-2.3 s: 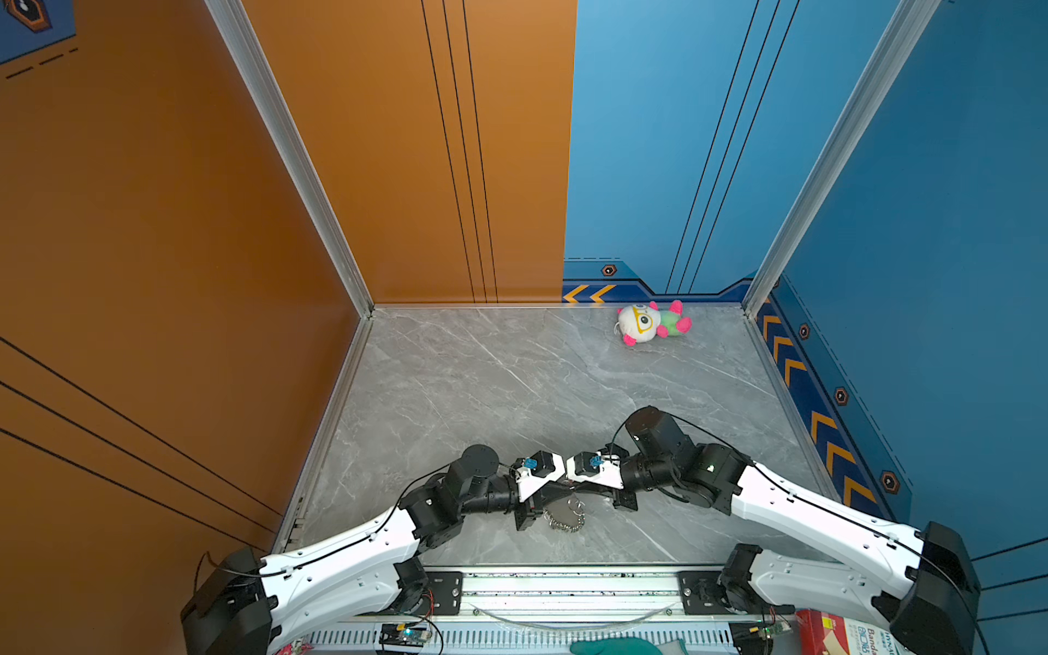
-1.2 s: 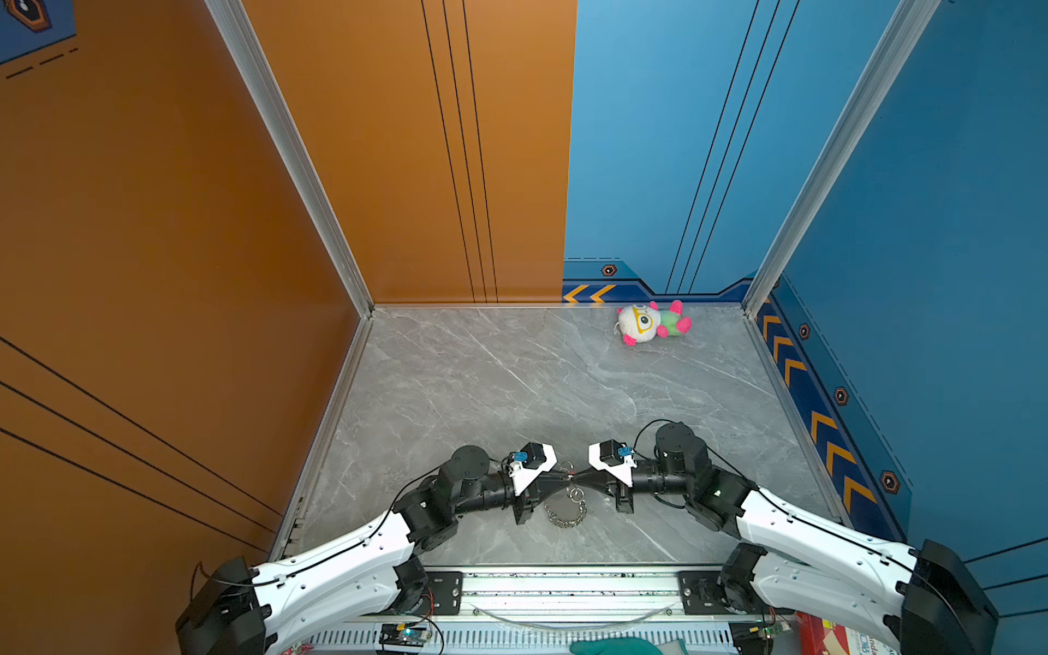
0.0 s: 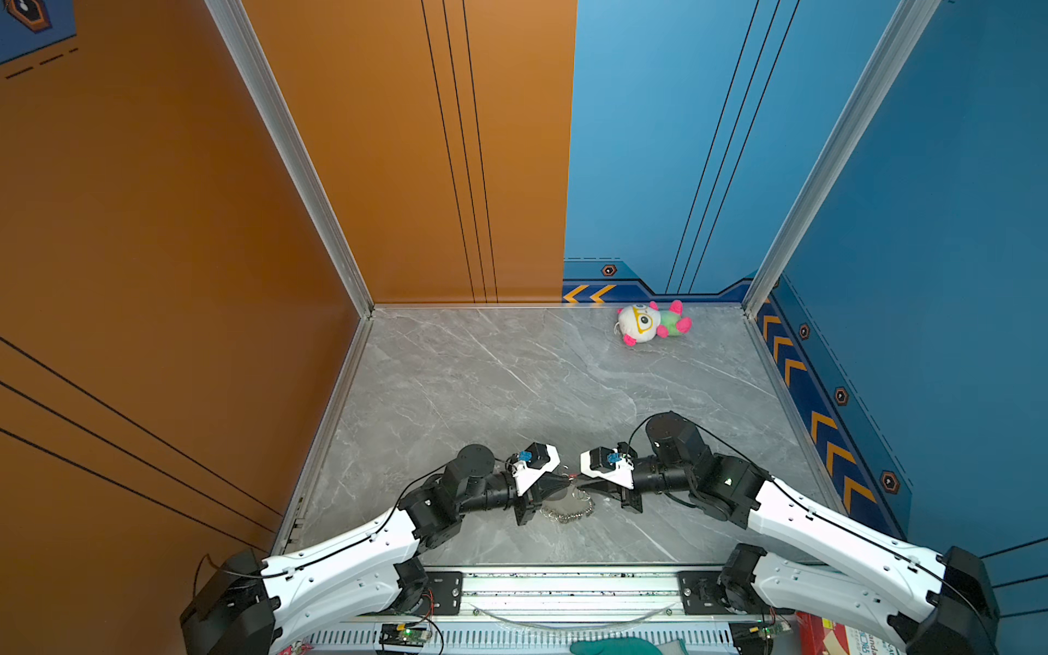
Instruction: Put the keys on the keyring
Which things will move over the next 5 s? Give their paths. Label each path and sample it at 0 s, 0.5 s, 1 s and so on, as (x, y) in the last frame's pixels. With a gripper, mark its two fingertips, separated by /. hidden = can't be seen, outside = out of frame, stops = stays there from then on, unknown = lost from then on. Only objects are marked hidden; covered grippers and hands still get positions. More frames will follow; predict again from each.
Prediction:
large metal keyring with keys: (567, 499) (565, 506) (563, 509) (561, 507) (570, 495) (567, 482) (570, 477) (574, 480) (580, 499) stops
robot's left gripper: (569, 482)/(569, 483) (571, 490)/(571, 491) (571, 491)/(571, 492) (568, 481)/(571, 491) (565, 473)/(569, 484) (550, 454)/(559, 472) (538, 446)/(552, 464) (540, 448)/(553, 467) (543, 449)/(561, 483) (561, 471)/(570, 503) (564, 481)/(569, 497)
robot's right gripper: (579, 487)/(579, 478) (578, 490)/(578, 484) (576, 489)/(575, 488) (573, 487)/(573, 486) (575, 475)/(575, 475) (580, 464)/(580, 463) (583, 463)/(583, 462) (584, 464)/(584, 463) (588, 480)/(588, 479) (586, 485)/(586, 484) (590, 471)/(590, 471)

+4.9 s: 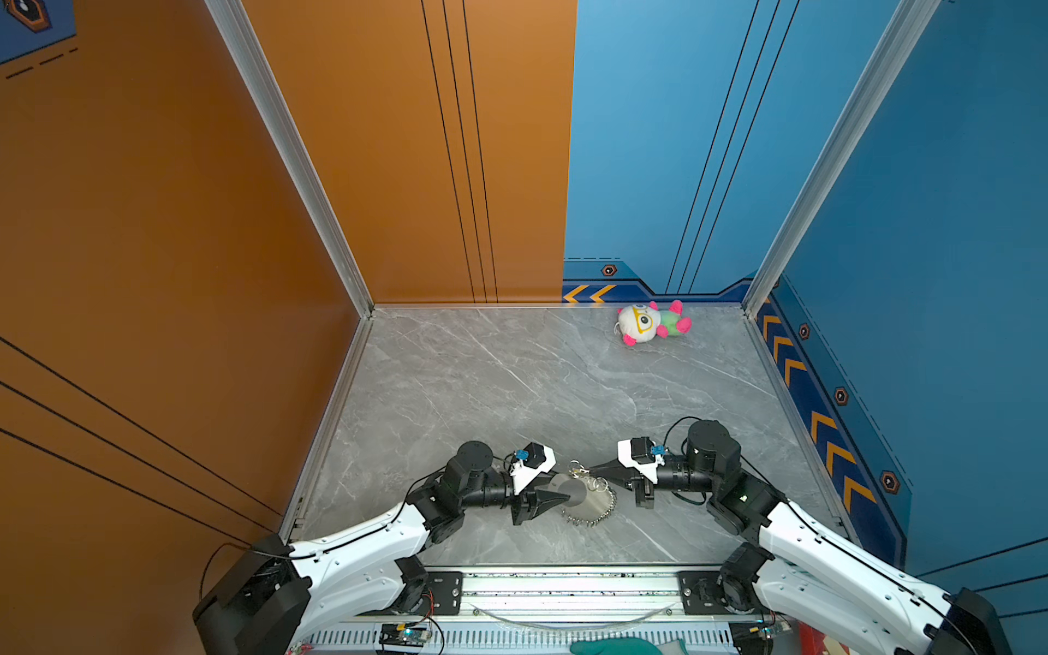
large metal keyring with keys: (585, 498) (588, 502) (588, 496) (586, 490) (574, 453) hidden hidden hidden hidden hidden (506, 384)
robot's left gripper: (564, 480)/(569, 498) (565, 482)/(567, 490) (565, 484)/(566, 488) (566, 486)/(566, 487) (555, 455)/(555, 456) (547, 419)/(548, 420) (518, 464)/(518, 464) (495, 452)/(495, 452) (486, 435)/(486, 436) (503, 412)/(503, 413) (512, 363)/(512, 364)
robot's right gripper: (590, 472)/(590, 471) (591, 467)/(591, 466) (591, 466)/(591, 465) (592, 460)/(592, 460) (591, 457)/(595, 442) (612, 434)/(621, 423) (650, 417)/(664, 412) stops

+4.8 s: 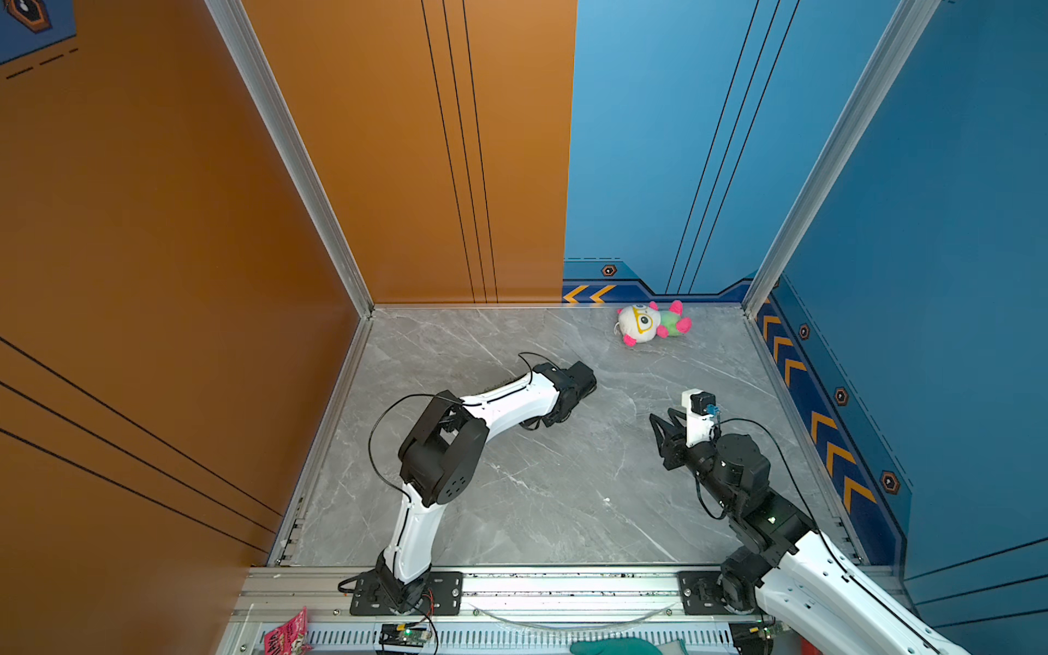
large metal keyring with keys: (504, 393) (508, 370) (509, 401) (498, 409) hidden (498, 414) stops
robot's left gripper: (507, 391)/(507, 391) (517, 366)/(517, 366) (509, 405)/(509, 406) (502, 411)/(510, 431) (480, 394)/(515, 418) (432, 398)/(478, 401) (400, 403)/(444, 399) (399, 404)/(440, 402) (403, 398)/(443, 393) stops
robot's right gripper: (651, 416)/(668, 411) (653, 417)/(670, 412) (650, 419)/(668, 414) (649, 419)/(667, 414) (657, 407)/(681, 403) (663, 400)/(708, 395) (684, 395)/(733, 394) (683, 409)/(727, 407) (672, 400)/(712, 399) (682, 392)/(722, 396) (682, 391)/(723, 396)

